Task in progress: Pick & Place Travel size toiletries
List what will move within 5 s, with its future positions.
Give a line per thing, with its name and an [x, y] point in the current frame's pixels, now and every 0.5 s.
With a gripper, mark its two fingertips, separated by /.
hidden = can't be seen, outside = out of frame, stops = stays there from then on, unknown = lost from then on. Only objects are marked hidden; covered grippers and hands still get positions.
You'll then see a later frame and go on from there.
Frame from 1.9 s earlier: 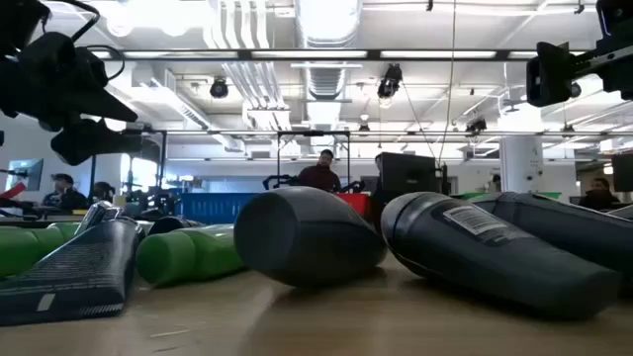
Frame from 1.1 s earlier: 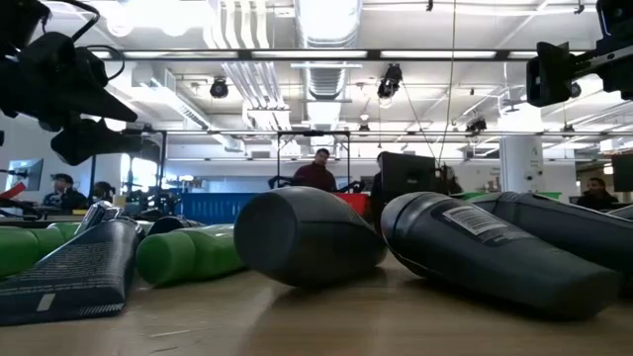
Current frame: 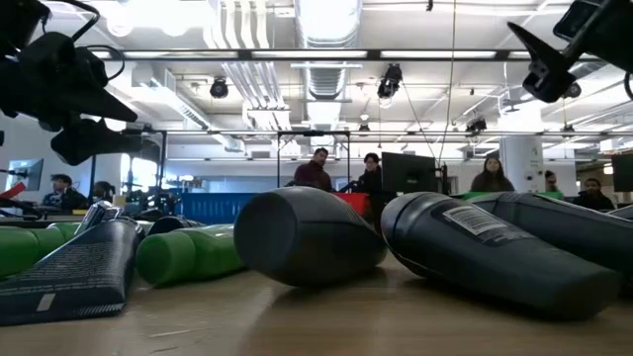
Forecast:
dark gray bottle: [627, 225] [627, 225] [627, 225] [627, 225] [627, 225] [627, 225] [617, 211] [568, 137] [512, 105] [505, 165] hidden
robot's right gripper: outside/[505, 26] outside/[500, 35] [578, 42]/[622, 118] outside outside outside outside [624, 180]/outside [494, 118]/[524, 129] [480, 184]/[510, 193] [465, 194]/[508, 203]

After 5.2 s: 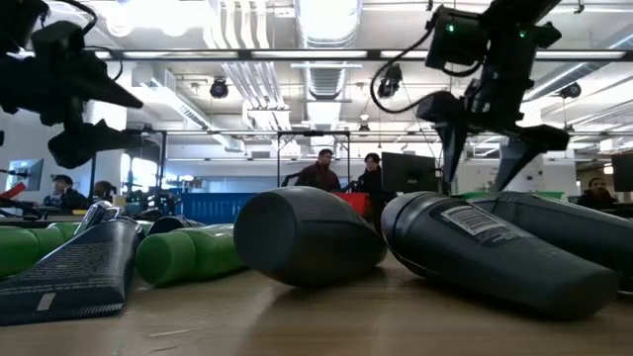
small green bottle: [87, 240] [87, 240] [87, 240] [87, 240] [87, 240] [87, 240] [89, 239] [106, 225] [150, 212] [196, 198] [235, 186]
robot's left gripper: [136, 150]/[139, 119] [135, 154]/[150, 118] [155, 111]/[167, 67] [118, 147]/[142, 118] [137, 200]/[164, 187] [109, 237]/[131, 236] [99, 254]/[110, 260] [113, 242]/[121, 243] [179, 148]/[195, 137] [233, 148]/[248, 141] [230, 197]/[248, 193]
robot's right gripper: [449, 180]/[494, 192] [422, 135]/[467, 155] [454, 98]/[492, 117] [486, 108]/[520, 126] [501, 111]/[534, 128] [507, 106]/[540, 125] [509, 105]/[541, 125] [508, 102]/[541, 122] [500, 92]/[533, 114] [487, 74]/[524, 102] [482, 75]/[523, 103]

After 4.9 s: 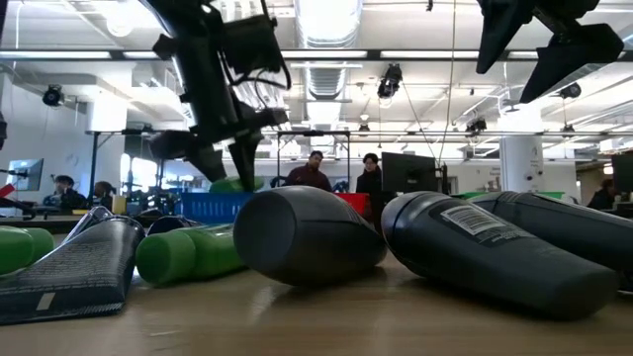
dark gray bottle: [562, 235] [562, 235] [562, 235] [562, 235] [562, 235] [557, 239] [553, 242] [557, 218] [556, 89] [509, 105] [495, 167]
dark gray bottle with barcode: [493, 254] [493, 254] [493, 254] [493, 254] [493, 254] [469, 254] [417, 248] stops
robot's left gripper: [231, 195]/[247, 191] [223, 194]/[253, 188] [214, 118]/[241, 95] [212, 78]/[232, 44] [202, 70]/[209, 32] [187, 76]/[179, 42] [184, 80]/[175, 47] [184, 81]/[178, 47] [195, 81]/[198, 53] [190, 86]/[200, 55] [137, 93]/[149, 59]
robot's right gripper: [482, 75]/[523, 103] [482, 76]/[522, 103] [495, 74]/[534, 104] [525, 98]/[564, 141] [556, 161]/[607, 197] [492, 228]/[558, 247] [491, 250]/[553, 261] [524, 272]/[552, 273] [492, 102]/[524, 120] [474, 116]/[499, 124] [457, 176]/[487, 183]

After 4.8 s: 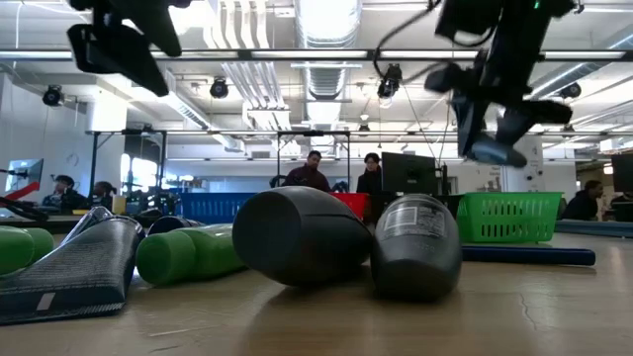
dark gray bottle: [494, 151] [497, 191] [500, 223] stops
small green bottle: [17, 249] [17, 249] [17, 249] [17, 249] [21, 247] [35, 229] [124, 162] [225, 162] hidden hidden hidden
robot's left gripper: [164, 89]/[175, 55] [92, 91]/[101, 53] outside/[15, 103] outside outside [41, 252]/[57, 253] [138, 142]/[155, 134] [237, 168]/[249, 164] [239, 197]/[263, 191] [193, 131]/[222, 110] [123, 111]/[147, 74]
robot's right gripper: [464, 159]/[489, 166] [447, 167]/[483, 178] [439, 136]/[482, 153] [458, 137]/[500, 152] [467, 134]/[501, 149] [469, 109]/[499, 128] [465, 105]/[497, 123] [461, 104]/[497, 124] [463, 105]/[498, 124] [468, 105]/[506, 126] [476, 84]/[513, 129]

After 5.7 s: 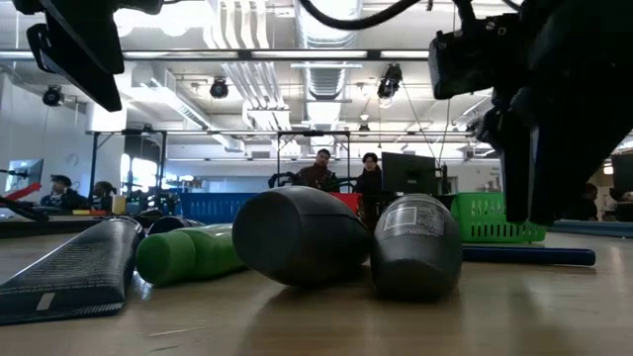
dark gray bottle with barcode: [415, 248] [410, 256] [404, 263] [399, 271] stops
slim dark blue stick: [512, 254] [468, 218] [424, 181] [380, 144] [365, 146] [350, 147] [359, 157] [372, 171] [385, 183] hidden hidden
robot's left gripper: [117, 104]/[120, 71] [120, 104]/[121, 72] [122, 104]/[122, 73] [137, 112]/[143, 87] [140, 109]/[145, 88] [153, 109]/[158, 89] [150, 107]/[154, 87] [150, 106]/[154, 86] [149, 107]/[154, 86] [138, 111]/[144, 89] [135, 190]/[154, 178]
robot's right gripper: [535, 223]/[514, 222] [519, 272]/[513, 269] [472, 208]/[473, 208] [385, 151]/[387, 152] [391, 168]/[393, 169] [348, 152]/[350, 153] [338, 161]/[340, 163] [360, 170]/[362, 171] [393, 191]/[398, 193] [382, 170]/[407, 178] [451, 145]/[490, 154]

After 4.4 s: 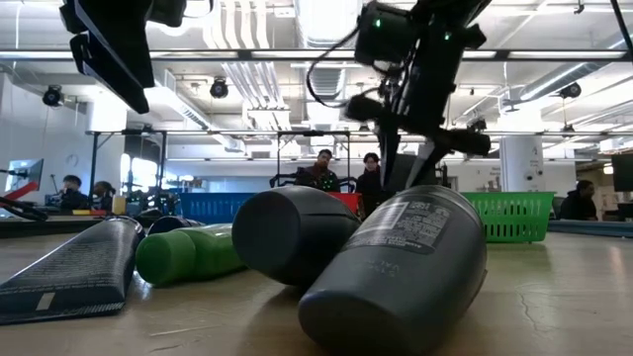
small shiny dark tube: hidden hidden hidden hidden [143, 227] [198, 71] hidden hidden hidden [346, 69] [379, 135]
robot's left gripper: [145, 107]/[151, 85] [135, 172]/[151, 155] [143, 232]/[168, 231] [156, 255]/[167, 258] [171, 234]/[171, 234] [249, 69]/[249, 69] outside outside outside [320, 8]/outside [247, 51]/[255, 27]
robot's right gripper: [385, 184]/[406, 190] [439, 146]/[476, 156] [465, 139]/[504, 150] [473, 138]/[503, 146] [462, 108]/[487, 121] [396, 28]/[414, 56] outside outside outside outside [401, 128]/[403, 130]

